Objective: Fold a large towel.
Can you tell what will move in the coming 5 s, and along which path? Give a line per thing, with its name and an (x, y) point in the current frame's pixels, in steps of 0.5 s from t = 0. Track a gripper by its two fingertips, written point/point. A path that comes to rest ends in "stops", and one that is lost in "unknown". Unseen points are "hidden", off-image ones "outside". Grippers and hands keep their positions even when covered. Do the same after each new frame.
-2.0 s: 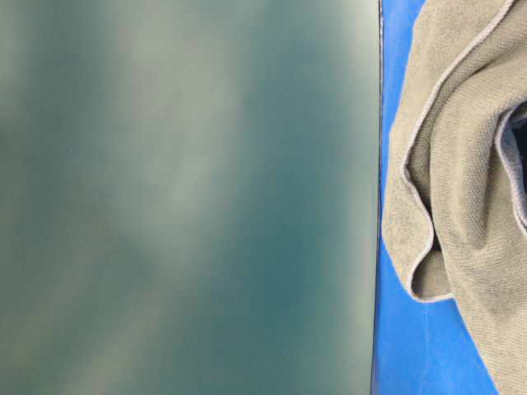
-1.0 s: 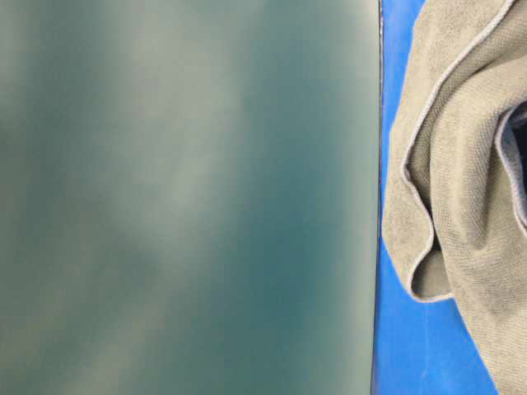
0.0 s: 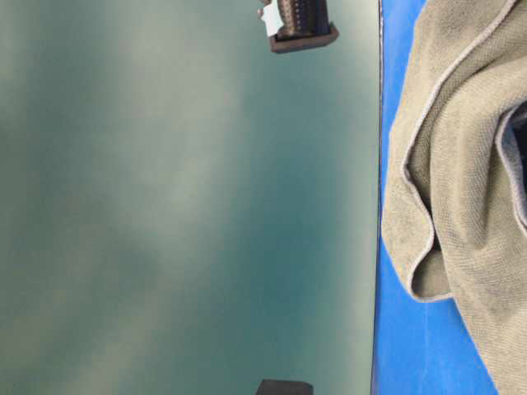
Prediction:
large grey-beige towel: (482, 177) (479, 180) (371, 168) (274, 173) (235, 194) (236, 200) (259, 198) (264, 197) (310, 193) (368, 189) (490, 202)

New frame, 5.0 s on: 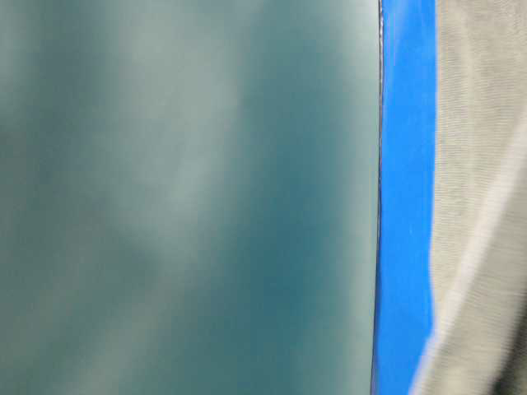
large grey-beige towel: (490, 202) (493, 199) (494, 197) (494, 197) (494, 197) (493, 197) (445, 200) (387, 204) (338, 172) (301, 93) (292, 25)
left gripper: outside outside outside outside (487, 393)/(494, 393) (473, 391)/(477, 393) outside outside outside outside outside
right gripper: outside outside outside outside outside outside outside outside outside (147, 156)/(143, 153) (150, 65)/(146, 62)

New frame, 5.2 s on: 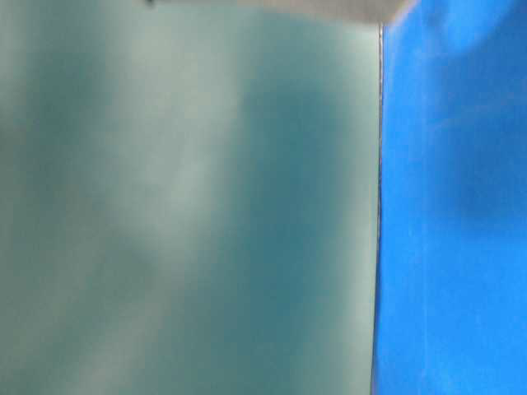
large grey-beige towel: (296, 4) (388, 77) (462, 137) (468, 143) (473, 147) (477, 151) (478, 152) (478, 152) (467, 157) (450, 165) (433, 173)
left gripper: outside outside (525, 366)/(525, 380) (525, 345)/(525, 365) (364, 347)/(359, 356) (165, 353)/(155, 349) (202, 293)/(194, 288) (336, 227)/(330, 222) (370, 211)/(366, 206) (333, 222)/(330, 217) (296, 233)/(295, 228)
right gripper: (152, 4)/(148, 2) (253, 105)/(250, 101) (334, 187)/(331, 185) (338, 197)/(332, 202) (270, 124)/(264, 131) (188, 34)/(181, 42) (260, 27)/(252, 33) (383, 49)/(374, 55) (401, 62)/(394, 67) (361, 74)/(356, 78) (322, 85)/(319, 90)

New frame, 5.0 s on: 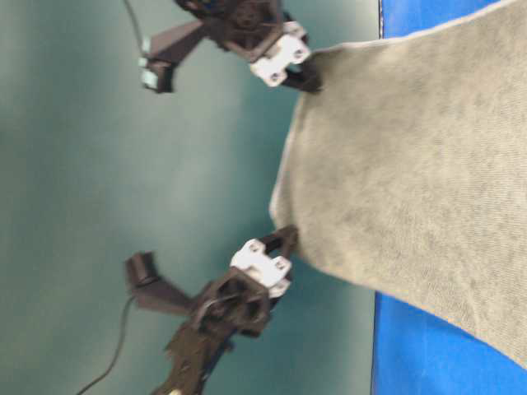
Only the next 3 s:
large grey-beige towel: (432, 173) (461, 183) (490, 194) (501, 196) stops
right gripper: (321, 86)/(318, 90) (408, 72)/(405, 76) (494, 59)/(492, 61) outside outside outside outside

